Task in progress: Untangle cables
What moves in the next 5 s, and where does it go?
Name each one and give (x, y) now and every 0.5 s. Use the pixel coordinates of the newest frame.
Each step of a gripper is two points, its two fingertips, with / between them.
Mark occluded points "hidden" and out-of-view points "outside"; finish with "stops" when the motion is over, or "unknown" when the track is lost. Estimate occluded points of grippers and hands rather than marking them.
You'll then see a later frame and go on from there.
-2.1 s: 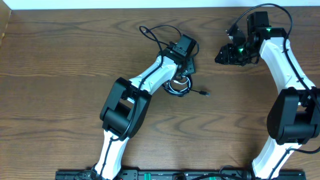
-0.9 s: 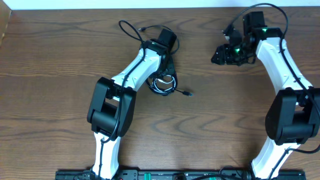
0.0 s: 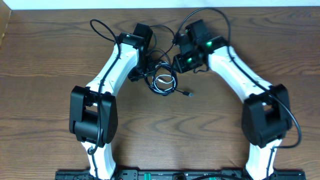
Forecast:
black cable: (163, 73) (163, 73) (162, 73) (165, 76) (170, 76) (177, 76) (178, 79) (179, 81) (182, 80) (172, 72) (165, 66)
white cable: (163, 80) (163, 80) (163, 80) (167, 83) (173, 80) (181, 77) (180, 81) (181, 84) (183, 83) (174, 74) (167, 68)
robot's left gripper: (139, 79)/(151, 75) (141, 78)/(152, 74) (142, 77)/(153, 74) (147, 71)/(158, 67) (162, 64)/(176, 58) (162, 67)/(176, 61) (170, 68)/(180, 64) (175, 70)/(186, 67) (177, 68)/(178, 68) (167, 57)/(168, 56) (163, 52)/(164, 52)
robot's right gripper: (172, 68)/(177, 66) (173, 76)/(176, 75) (174, 78)/(176, 77) (179, 80)/(179, 80) (178, 75)/(178, 75) (181, 65)/(181, 65) (184, 58)/(184, 58) (192, 66)/(197, 66) (202, 64)/(208, 64) (200, 65)/(206, 64) (185, 63)/(191, 62)

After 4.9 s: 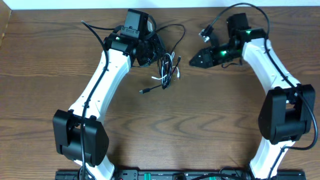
black cable: (166, 66) (164, 66) (161, 64) (157, 62) (153, 59) (158, 60) (160, 61) (170, 63) (178, 65) (180, 67) (182, 69)
white cable: (167, 68) (165, 67) (162, 69) (158, 66) (154, 64) (158, 65) (160, 67) (171, 70) (180, 72) (182, 73) (184, 74)
robot's left gripper: (164, 52)/(164, 52) (163, 52)/(163, 52) (160, 51)/(161, 50) (140, 40)/(140, 40) (153, 44)/(154, 43) (159, 44)/(160, 44) (160, 46)/(161, 46) (160, 50)/(161, 49) (139, 54)/(140, 53) (121, 52)/(122, 51) (136, 63)/(142, 61)
robot's right gripper: (191, 63)/(196, 62) (172, 64)/(180, 63) (177, 71)/(177, 71) (205, 73)/(205, 73) (184, 61)/(189, 60) (166, 57)/(172, 56) (165, 59)/(165, 59) (182, 66)/(182, 66) (203, 67)/(203, 67) (211, 69)/(211, 69) (194, 67)/(194, 67)

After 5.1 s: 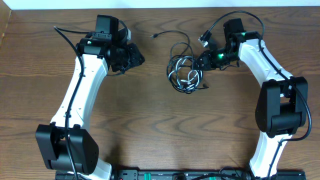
black cable: (182, 69) (181, 70) (180, 71) (181, 71) (182, 70) (179, 70) (171, 70) (169, 66) (169, 66) (171, 65) (177, 63)
white cable: (185, 74) (183, 75) (182, 76) (182, 76) (183, 75) (181, 74) (172, 74) (171, 69) (171, 69) (172, 69) (179, 68)
robot's left gripper: (136, 62)/(144, 60) (142, 61)/(153, 57) (159, 66)/(170, 64) (165, 66)/(177, 65) (174, 70)/(177, 70) (173, 70)/(174, 70) (166, 68)/(167, 68) (166, 64)/(166, 64) (165, 66)/(166, 66) (165, 66)/(166, 66) (160, 60)/(160, 60)
robot's right gripper: (192, 67)/(192, 67) (189, 67)/(189, 67) (187, 67)/(187, 67) (186, 68)/(186, 68) (186, 67)/(186, 67) (195, 67)/(201, 67) (196, 68)/(205, 68) (185, 63)/(192, 60) (180, 70)/(185, 68) (180, 69)/(180, 69) (188, 66)/(188, 66)

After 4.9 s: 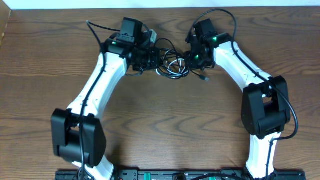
black cable: (173, 62) (194, 63) (178, 69) (172, 80) (172, 89) (172, 89) (172, 89) (170, 88) (169, 87) stops
white cable: (174, 68) (198, 66) (182, 73) (176, 82) (175, 93) (175, 93) (175, 93) (173, 92) (173, 91) stops
robot's left gripper: (161, 62)/(161, 62) (137, 51)/(138, 51) (145, 55)/(146, 55) (157, 59)/(161, 58) (155, 59)/(163, 58) (154, 74)/(161, 72) (152, 78)/(159, 75) (158, 79)/(165, 76) (160, 78)/(168, 75) (160, 78)/(168, 74) (158, 77)/(167, 73)
robot's right gripper: (189, 66)/(189, 66) (216, 72)/(216, 72) (197, 72)/(197, 72) (184, 68)/(184, 68) (187, 70)/(188, 69) (181, 79)/(186, 75) (181, 85)/(185, 81) (182, 82)/(182, 82) (182, 76)/(182, 76) (183, 70)/(183, 70) (186, 78)/(189, 77)

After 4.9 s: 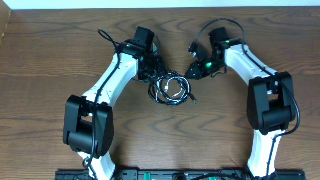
white cable: (173, 89) (174, 88) (175, 88) (178, 88) (181, 90) (179, 88) stops
robot's left gripper: (158, 77)/(168, 74) (156, 77)/(166, 74) (156, 88)/(166, 85) (155, 93)/(165, 89) (155, 92)/(164, 89) (156, 90)/(165, 87) (157, 69)/(167, 67) (156, 76)/(166, 74) stops
robot's right gripper: (186, 77)/(188, 76) (184, 79)/(187, 78) (191, 76)/(194, 75) (195, 78)/(198, 77) (217, 86)/(221, 85) (212, 85)/(219, 84) (199, 68)/(211, 65) (189, 83)/(198, 81) (185, 89)/(192, 87) (187, 88)/(190, 87) (188, 88)/(188, 88)

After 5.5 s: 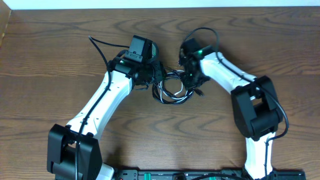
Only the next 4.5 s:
black cable: (171, 84) (168, 78) (166, 75) (166, 69) (177, 78) (177, 76) (179, 76) (182, 75) (182, 74) (182, 73)
white cable: (177, 87) (177, 81) (174, 78) (174, 73) (184, 82) (186, 81) (188, 81) (192, 80) (190, 78) (187, 77)
robot's left gripper: (156, 76)/(166, 74) (157, 72)/(169, 68) (161, 69)/(174, 64) (166, 69)/(178, 64) (166, 76)/(178, 70) (159, 77)/(172, 72) (160, 82)/(173, 79) (169, 81)/(177, 79) (174, 76)/(174, 76) (178, 65)/(179, 65)
robot's right gripper: (189, 86)/(189, 86) (183, 69)/(183, 69) (181, 67)/(181, 67) (180, 63)/(180, 63) (177, 59)/(177, 59) (191, 58)/(191, 58) (201, 59)/(204, 58) (202, 59)/(206, 59) (203, 61)/(207, 61) (193, 64)/(196, 64)

